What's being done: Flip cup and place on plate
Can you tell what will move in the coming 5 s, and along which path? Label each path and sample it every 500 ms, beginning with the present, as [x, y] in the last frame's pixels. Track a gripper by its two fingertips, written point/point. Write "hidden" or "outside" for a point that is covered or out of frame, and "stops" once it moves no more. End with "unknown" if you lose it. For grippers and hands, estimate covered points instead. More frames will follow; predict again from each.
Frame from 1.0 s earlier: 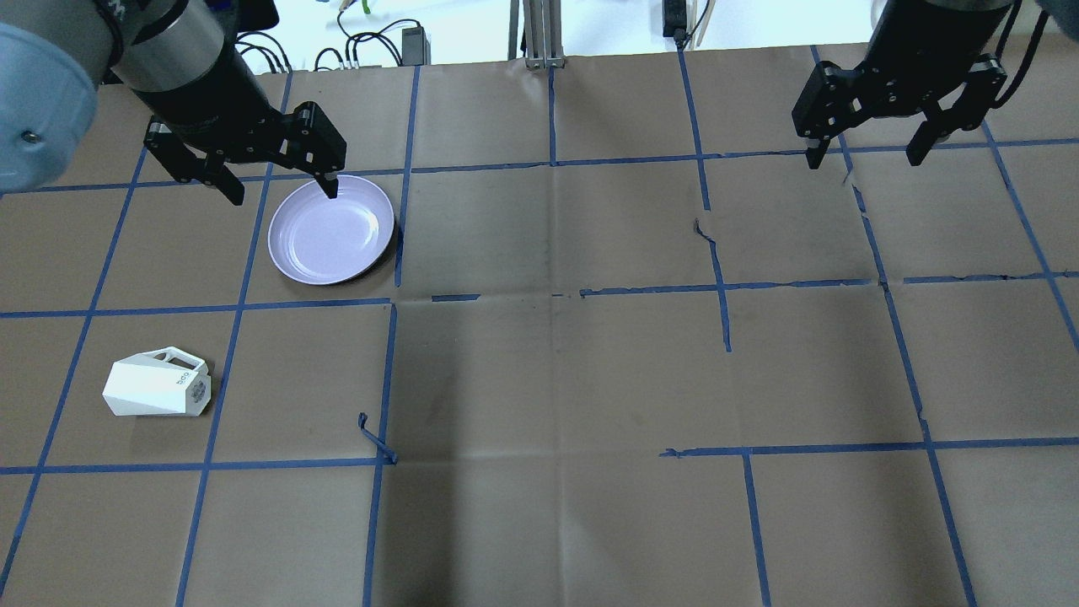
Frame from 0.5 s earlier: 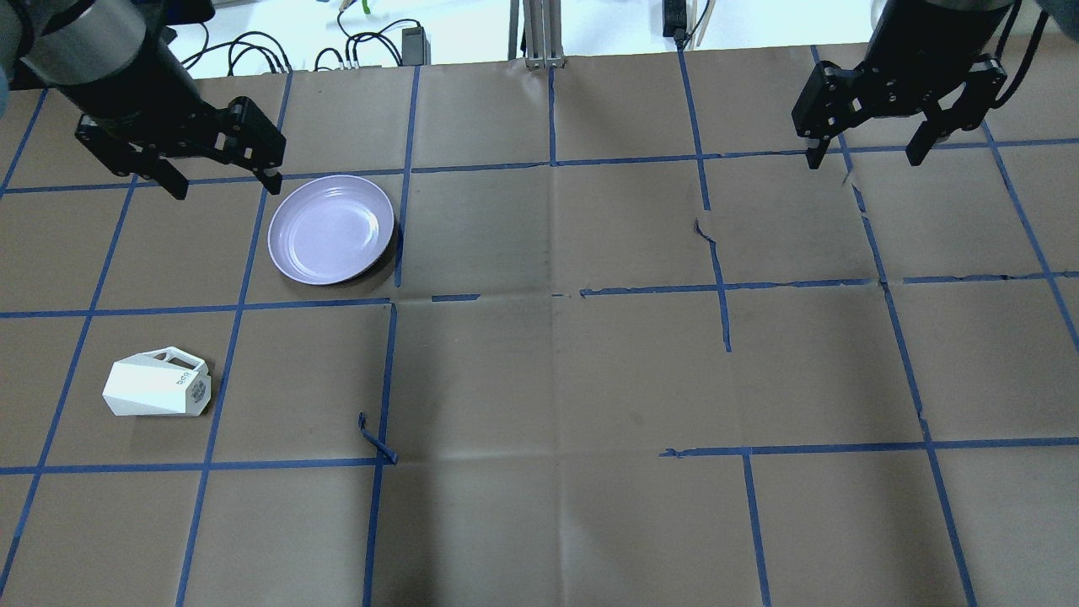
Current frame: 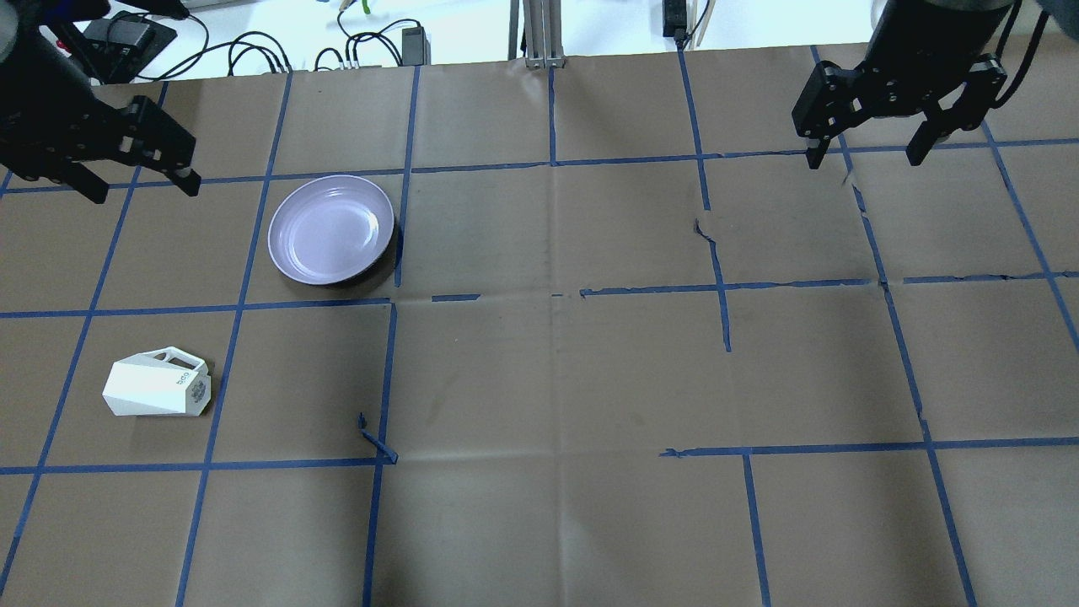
white faceted cup: [159, 383] [159, 383] [159, 383] [159, 383] [159, 383] [159, 383] [159, 383] [147, 374] [120, 354] [157, 287] [215, 246]
robot's left gripper: [48, 200]/[133, 195] outside outside outside [22, 370]/[17, 361] [90, 361]/[76, 352] [118, 376]/[101, 366] [132, 381]/[125, 378] [100, 358]/[100, 358] [123, 282]/[124, 281] [238, 225]/[240, 225]

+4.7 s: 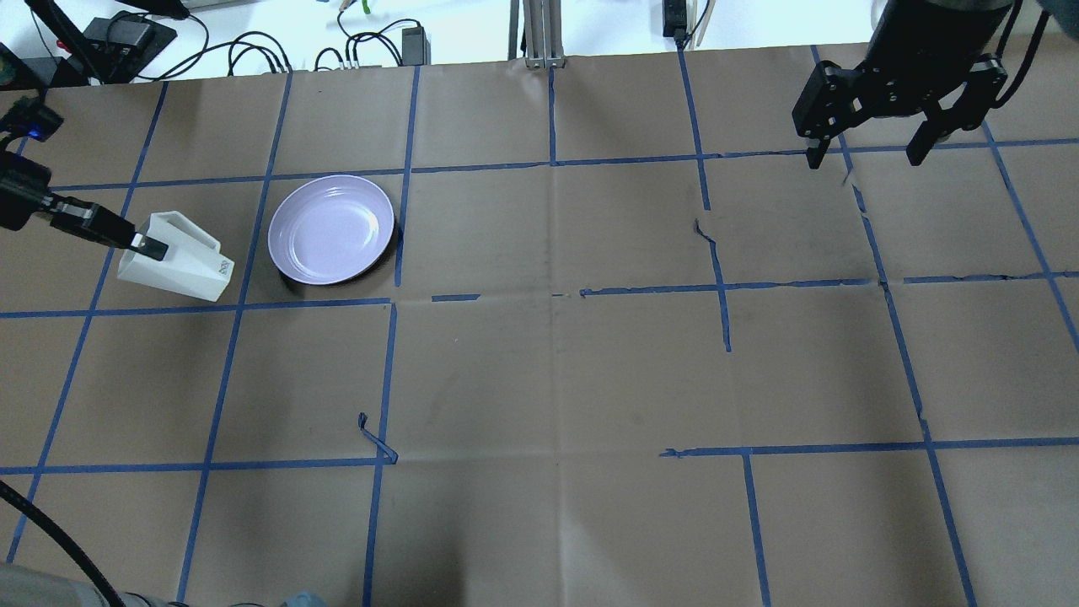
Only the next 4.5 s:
white faceted cup: [175, 260] [233, 239] [291, 219] [306, 233] [313, 240] stops
robot's left gripper: [157, 258]/[158, 258] [267, 213]/[269, 214] [310, 210]/[312, 211] [325, 227]/[327, 228] [324, 232]/[337, 237] [293, 204]/[342, 222] [259, 182]/[327, 196] [251, 178]/[333, 182] [247, 181]/[332, 183] [236, 177]/[322, 178]

